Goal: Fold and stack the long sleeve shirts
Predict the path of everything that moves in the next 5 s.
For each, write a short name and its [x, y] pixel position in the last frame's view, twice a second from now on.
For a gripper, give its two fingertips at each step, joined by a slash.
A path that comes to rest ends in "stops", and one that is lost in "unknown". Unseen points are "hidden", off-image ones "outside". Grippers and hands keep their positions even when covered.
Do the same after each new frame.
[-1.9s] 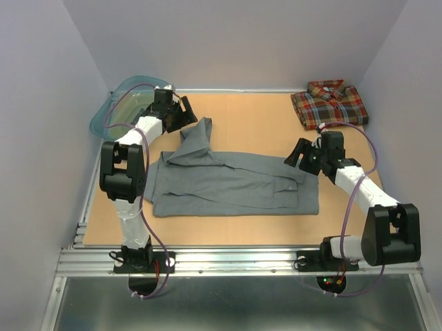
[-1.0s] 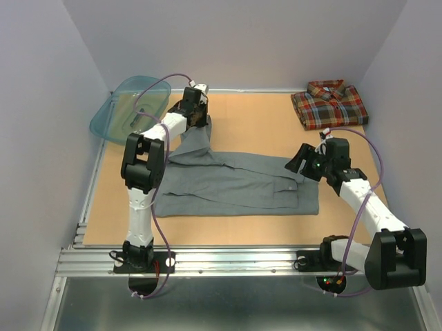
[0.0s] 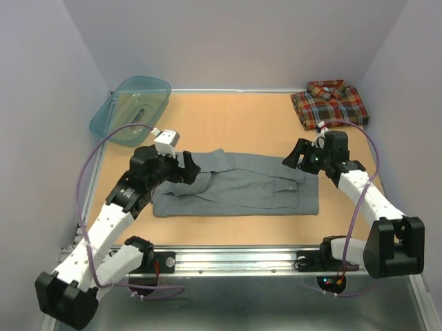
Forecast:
robot's left gripper: [178, 162]/[199, 167] [162, 162]/[181, 154] [161, 162]/[181, 156] [162, 161]/[182, 155] [162, 161]/[182, 155] [158, 159]/[178, 152] [161, 160]/[180, 152] [172, 161]/[189, 153] [165, 160]/[183, 152] [157, 149]/[177, 142] [157, 158]/[177, 151]
robot's right gripper: [282, 162]/[295, 166] [254, 161]/[267, 162] [223, 158]/[235, 160] [217, 159]/[224, 161] [218, 159]/[218, 159] [227, 135]/[227, 135] [254, 180]/[254, 180] [261, 210]/[261, 210] [259, 188]/[259, 188] [279, 169]/[279, 169] [287, 157]/[300, 166]

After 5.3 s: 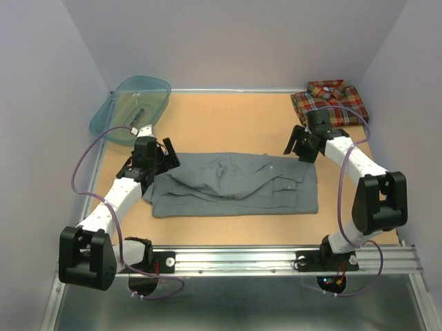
robot's left gripper: [157, 166]/[177, 159] [156, 170]/[176, 163] [156, 169]/[176, 163] [157, 169]/[176, 163] [157, 169]/[177, 163] [157, 169]/[177, 163] [158, 169]/[177, 163] [160, 171]/[179, 164] [170, 166]/[187, 160] [185, 167]/[191, 165] [182, 172]/[186, 169]
robot's right gripper: [285, 153]/[299, 159] [273, 161]/[282, 163] [271, 167]/[277, 170] [271, 169]/[274, 171] [274, 170]/[274, 170] [279, 155]/[279, 155] [289, 163]/[289, 163] [296, 172]/[297, 173] [275, 162]/[286, 166] [206, 178]/[214, 178] [217, 192]/[224, 192]

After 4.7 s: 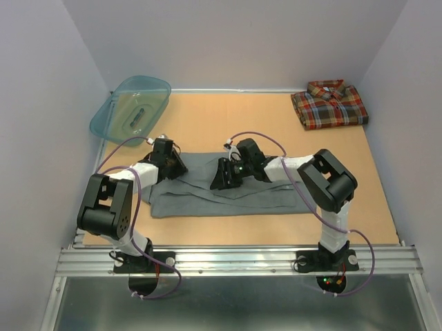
grey long sleeve shirt: [231, 185] [230, 187] [231, 187] [235, 184] [236, 179] [233, 171] [232, 169] [232, 169] [229, 166] stops
robot's left gripper: [183, 172]/[187, 170] [179, 172]/[186, 168] [175, 167]/[191, 157] [190, 177]/[203, 171] [208, 143]/[222, 138] [216, 125]/[233, 122] [196, 119]/[215, 114] [199, 167]/[217, 163] [196, 154]/[214, 152] [184, 170]/[204, 165] [185, 210]/[202, 202]
robot's right gripper: [210, 189]/[217, 189] [224, 178]/[231, 178] [248, 176]/[257, 176] [258, 191]/[270, 188] [245, 201]/[257, 198] [229, 197]/[240, 195] [255, 165]/[260, 166] [253, 188]/[258, 189] [241, 193]/[247, 194] [249, 182]/[270, 187] [260, 207]/[277, 213]

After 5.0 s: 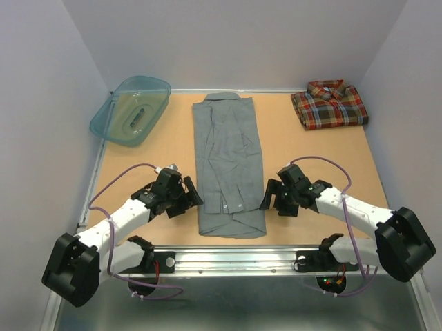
grey long sleeve shirt: [229, 166] [229, 166] [229, 166] [229, 168] [231, 176] [227, 161] [223, 143] [223, 136] [224, 128] stops
robot's left gripper: [185, 211]/[202, 202] [198, 212]/[213, 206] [203, 214]/[212, 210] [207, 216]/[207, 216] [210, 226]/[210, 226] [209, 189]/[209, 189] [196, 160]/[196, 160] [197, 147]/[197, 147] [200, 138]/[200, 138] [198, 129]/[207, 120] [188, 116]/[202, 104]
robot's right gripper: [260, 208]/[277, 214] [252, 210]/[265, 215] [252, 211]/[258, 213] [259, 214]/[259, 214] [264, 221]/[264, 221] [253, 187]/[253, 187] [247, 159]/[247, 159] [245, 150]/[245, 150] [247, 141]/[248, 142] [246, 122]/[252, 127] [245, 140]/[260, 134]

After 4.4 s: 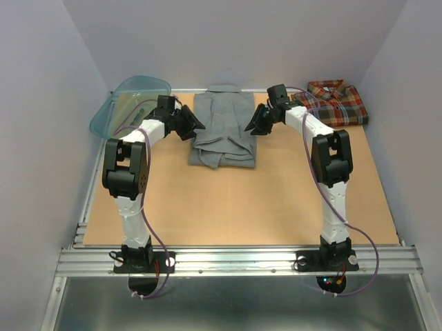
robot's left gripper: [197, 134]/[204, 128] [196, 121]/[208, 108] [158, 128]/[177, 118] [156, 158]/[175, 149] [156, 163]/[175, 155] [158, 162]/[177, 154] [158, 162]/[177, 154] [158, 163]/[178, 155] [154, 165]/[173, 156] stops
robot's right gripper: [246, 130]/[250, 133] [249, 134]/[261, 134] [231, 156]/[245, 141] [237, 156]/[249, 139] [232, 142]/[244, 125] [233, 145]/[246, 128] [234, 132]/[248, 117] [211, 155]/[221, 138] [205, 158]/[210, 148] [211, 159]/[213, 154] [214, 151]/[214, 151]

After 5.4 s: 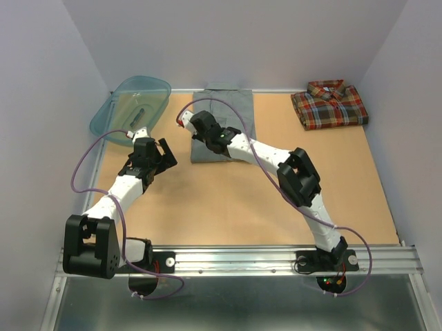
robot's left gripper: [153, 167]/[173, 159] [157, 168]/[175, 160] [174, 156]/[188, 148] [187, 156]/[196, 152] [191, 156]/[194, 154] [192, 155]/[193, 155] [187, 158]/[198, 153] [201, 132]/[209, 128] [210, 152]/[212, 151] [208, 155]/[210, 154] [204, 153]/[208, 151]
robot's right gripper: [215, 131]/[215, 130] [218, 117]/[229, 107] [263, 106]/[272, 106] [248, 130]/[253, 132] [247, 135]/[250, 135] [252, 134]/[252, 134] [248, 127]/[258, 130] [227, 110]/[237, 115] [223, 145]/[230, 152] [241, 143]/[247, 150] [223, 138]/[229, 143]

